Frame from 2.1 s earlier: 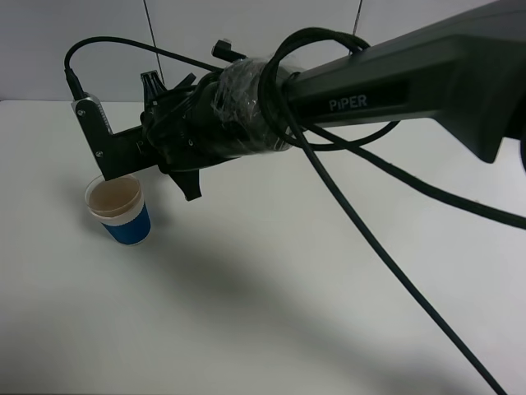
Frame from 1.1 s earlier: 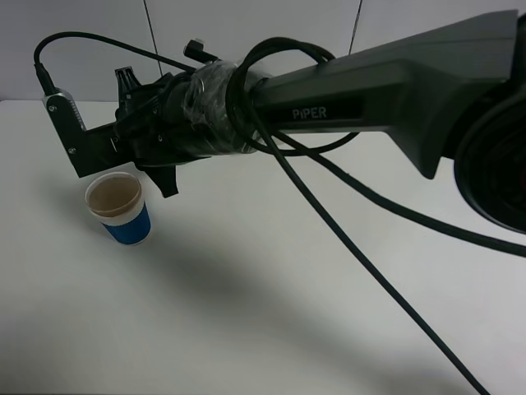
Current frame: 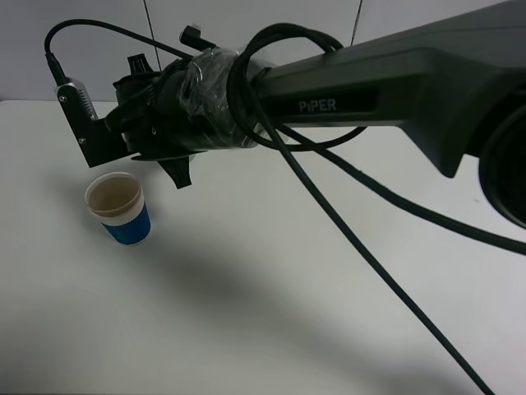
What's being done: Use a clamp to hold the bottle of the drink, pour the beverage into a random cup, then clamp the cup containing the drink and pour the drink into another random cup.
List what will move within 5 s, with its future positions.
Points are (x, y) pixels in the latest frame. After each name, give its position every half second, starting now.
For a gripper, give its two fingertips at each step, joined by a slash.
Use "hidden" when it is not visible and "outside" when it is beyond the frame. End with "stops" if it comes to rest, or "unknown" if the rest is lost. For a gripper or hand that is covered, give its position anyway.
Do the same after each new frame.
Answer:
right gripper: (133, 133)/(143, 99) (133, 148)/(143, 114) (128, 150)/(138, 115) (121, 151)/(131, 117) (117, 151)/(125, 117) (116, 150)/(123, 117) (115, 150)/(122, 117) stops

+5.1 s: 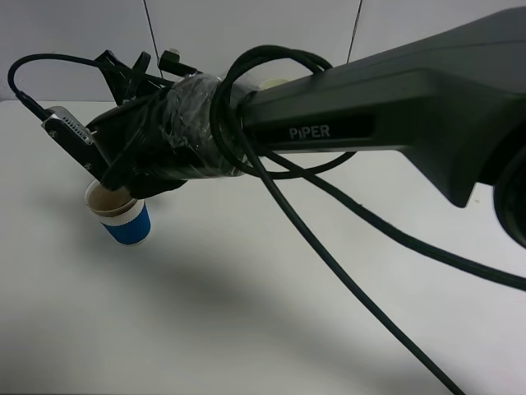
clear bottle with pink label: hidden hidden (144, 114) (136, 111) (129, 106) (116, 100) (107, 93) (102, 91) (115, 102) hidden (175, 66)
right gripper: (112, 146)/(122, 117) (111, 145)/(122, 116) (106, 142)/(120, 116) (98, 139)/(116, 116) (92, 134)/(114, 113) (83, 129)/(107, 111) (76, 122)/(102, 106) (71, 120)/(97, 104) (87, 133)/(108, 110) (115, 125)/(139, 98) (138, 133)/(163, 101)

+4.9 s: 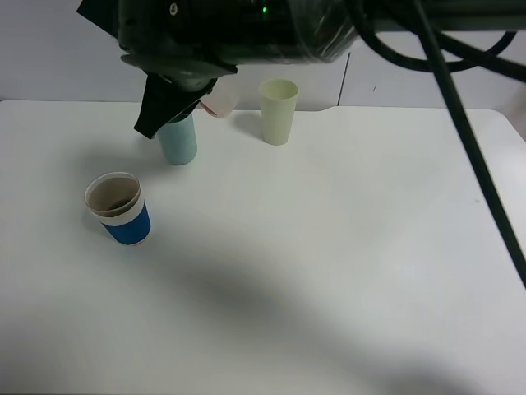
clear bottle with pink label: (176, 63) (173, 77) (182, 85) (205, 119) (231, 140) (250, 148) (259, 142) (258, 143) (255, 145) (255, 153) (258, 157)
right gripper: (140, 134)/(164, 100) (131, 130)/(160, 102) (139, 128)/(168, 103) (173, 165)/(199, 136) (205, 187)/(225, 155) (230, 197)/(242, 164) (241, 190)/(250, 158) (241, 192)/(249, 159) (238, 192)/(246, 157) (235, 199)/(243, 165) (234, 199)/(244, 167)

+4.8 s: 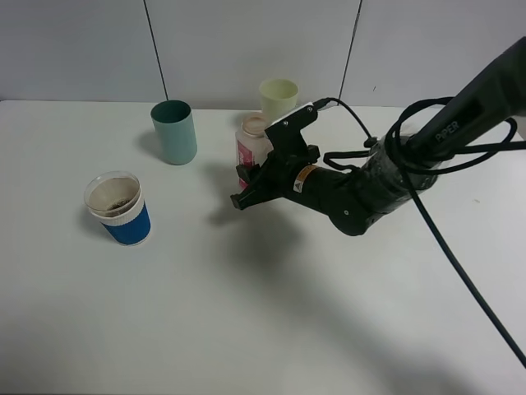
right gripper: (234, 202)/(242, 169) (234, 195)/(245, 165) (235, 191)/(247, 164) (236, 192)/(242, 168) (239, 197)/(234, 174) (240, 191)/(230, 169) (241, 177)/(230, 156) (246, 158)/(232, 136) (262, 111)/(240, 88) (300, 77)/(264, 46) (339, 86)/(296, 54)

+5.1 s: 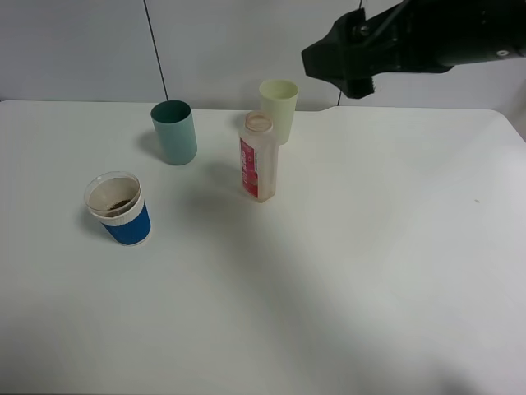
right gripper: (348, 91)/(303, 58) (506, 111)/(445, 78) outside outside outside outside outside outside outside outside outside

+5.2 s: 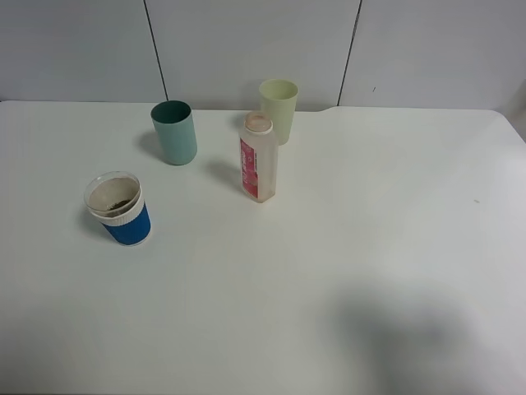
left gripper: outside outside outside outside outside (12, 167)/(0, 160) (31, 189)/(0, 180) (51, 207)/(1, 196) (80, 216)/(16, 204) (103, 229)/(41, 216) (109, 235)/(50, 220)

